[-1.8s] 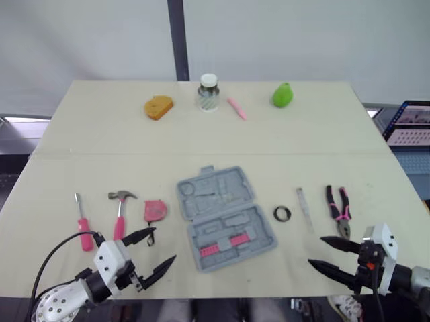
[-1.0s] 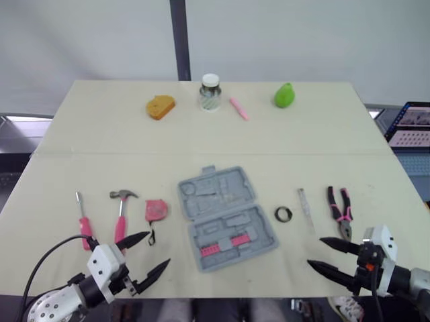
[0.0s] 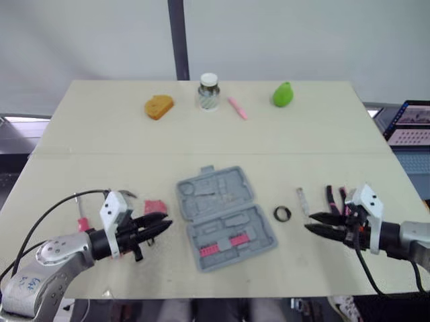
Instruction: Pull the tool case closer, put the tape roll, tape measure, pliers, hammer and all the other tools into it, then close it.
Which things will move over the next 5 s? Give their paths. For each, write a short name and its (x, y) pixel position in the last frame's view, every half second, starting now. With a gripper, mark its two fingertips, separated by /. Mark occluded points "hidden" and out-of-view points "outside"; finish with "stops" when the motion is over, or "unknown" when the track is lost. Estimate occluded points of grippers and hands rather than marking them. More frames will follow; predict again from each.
grey tool case: (226, 219) (226, 219) (226, 219) (226, 219) (225, 220) (225, 221) (226, 225) (228, 234) (230, 243) (231, 252) (232, 257)
left gripper: (168, 215)/(173, 221) (176, 221)/(177, 223) (181, 222)/(182, 225) (186, 225)/(187, 227) (188, 224)/(189, 226) (191, 220)/(191, 222) (192, 224)/(192, 226) (192, 231)/(193, 233) (193, 238)/(194, 240) (195, 245)/(195, 247) (195, 249)/(195, 251)
right gripper: (308, 216)/(304, 226) (287, 201)/(286, 203) (274, 200)/(274, 202) (263, 200)/(262, 202) (255, 201)/(255, 203) (253, 204)/(252, 206) (255, 212)/(255, 213) (259, 223)/(258, 224) (262, 233)/(261, 234) (265, 243)/(264, 245) (265, 248)/(265, 249)

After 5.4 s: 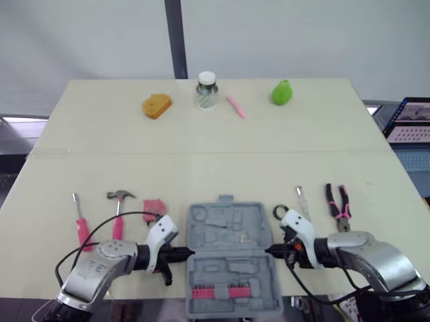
left gripper: (194, 252)/(195, 254) (190, 249)/(191, 251) (177, 247)/(181, 255) (158, 245)/(168, 264) (140, 243)/(155, 273) (149, 235)/(163, 269) (166, 225)/(177, 263) (168, 227)/(180, 264) (169, 231)/(182, 267) (168, 234)/(180, 270) (167, 234)/(180, 271)
right gripper: (265, 250)/(265, 252) (269, 249)/(269, 251) (283, 249)/(279, 255) (303, 248)/(293, 263) (323, 248)/(308, 271) (325, 237)/(310, 263) (322, 223)/(308, 252) (304, 219)/(297, 250) (291, 211)/(283, 240) (283, 211)/(277, 239) (281, 216)/(278, 230)

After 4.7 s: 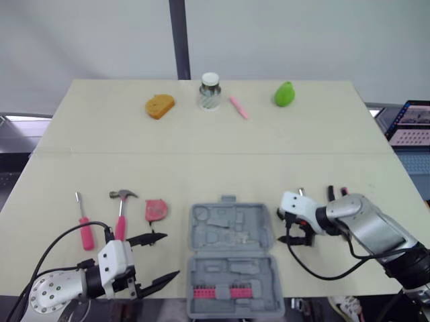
black tape roll: (282, 214) (282, 219) (261, 216) (239, 212) (217, 210) (200, 212) (194, 213) stops
left gripper: (167, 235)/(180, 271) (167, 234)/(180, 270) (157, 231)/(172, 264) (148, 227)/(164, 258) (138, 225)/(156, 253) (134, 225)/(153, 251) (133, 225)/(154, 251) (134, 225)/(155, 251) (135, 225)/(156, 251) stops
right gripper: (282, 211)/(277, 240) (280, 219)/(278, 223) (259, 216)/(257, 221) (237, 214)/(235, 218) (216, 212)/(213, 216) (198, 212)/(196, 217) (192, 213)/(190, 217) (193, 210)/(190, 217) (195, 205)/(191, 216) (193, 204)/(189, 216) (191, 207)/(187, 217)

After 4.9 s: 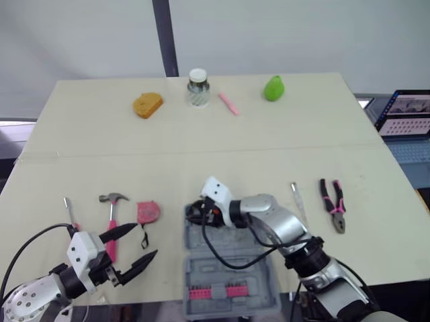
pink tape measure: (149, 213) (149, 213) (149, 213) (149, 213) (149, 213) (149, 213) (153, 212) (155, 211) stops
left gripper: (138, 224)/(158, 250) (138, 224)/(157, 250) (138, 224)/(158, 251) (139, 225)/(159, 252) (141, 221)/(161, 247) (141, 228)/(158, 257) (138, 240)/(154, 270) (134, 244)/(152, 272) (123, 239)/(149, 253) (116, 235)/(146, 241) (114, 233)/(143, 238)
right gripper: (190, 207)/(186, 217) (192, 207)/(188, 217) (192, 207)/(188, 218) (191, 208)/(188, 220) (195, 187)/(189, 201) (254, 205)/(248, 219) (294, 223)/(284, 243) (306, 233)/(293, 258) (303, 226)/(290, 255) (300, 218)/(287, 249) (299, 216)/(287, 247)

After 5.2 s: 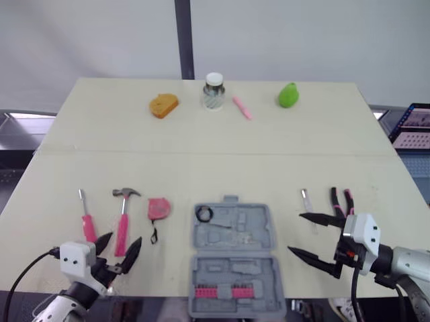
pink tape measure: (158, 210) (158, 210) (158, 210) (158, 210) (158, 210) (158, 210) (158, 210) (156, 218) (154, 229) (152, 232) (150, 235)
left gripper: (113, 232)/(142, 236) (128, 225)/(156, 228) (140, 222)/(167, 228) (141, 220)/(168, 226) (142, 218)/(168, 223) (146, 217)/(172, 221) (150, 218)/(160, 220) (150, 228)/(154, 229) (149, 242)/(152, 242) (147, 245)/(150, 245) (146, 248)/(150, 250)
right gripper: (298, 215)/(287, 246) (300, 211)/(288, 241) (306, 209)/(294, 239) (308, 209)/(294, 238) (309, 209)/(295, 238) (310, 207)/(296, 237) (310, 207)/(295, 237) (310, 206)/(295, 236) (309, 206)/(294, 236) (303, 213)/(293, 246) (298, 218)/(292, 254)

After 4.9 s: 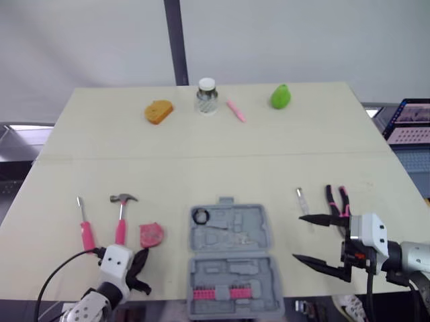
pink tape measure: (150, 235) (150, 235) (150, 235) (150, 235) (150, 235) (150, 235) (150, 235) (150, 235) (150, 235) (155, 232) (167, 211)
left gripper: (146, 248)/(148, 248) (146, 250)/(156, 257) (119, 272)/(133, 282) (132, 211)/(142, 237) (140, 211)/(144, 241) (148, 212)/(146, 245) (149, 215)/(147, 247) (148, 222)/(146, 253) (152, 220)/(151, 249) (155, 219)/(155, 246) (165, 197)/(167, 224)
right gripper: (298, 218)/(292, 254) (295, 216)/(290, 252) (293, 213)/(288, 249) (292, 209)/(286, 243) (296, 210)/(290, 244) (300, 210)/(294, 245) (301, 212)/(294, 247) (304, 211)/(296, 246) (305, 212)/(297, 247) (305, 212)/(297, 246) (308, 198)/(300, 231)

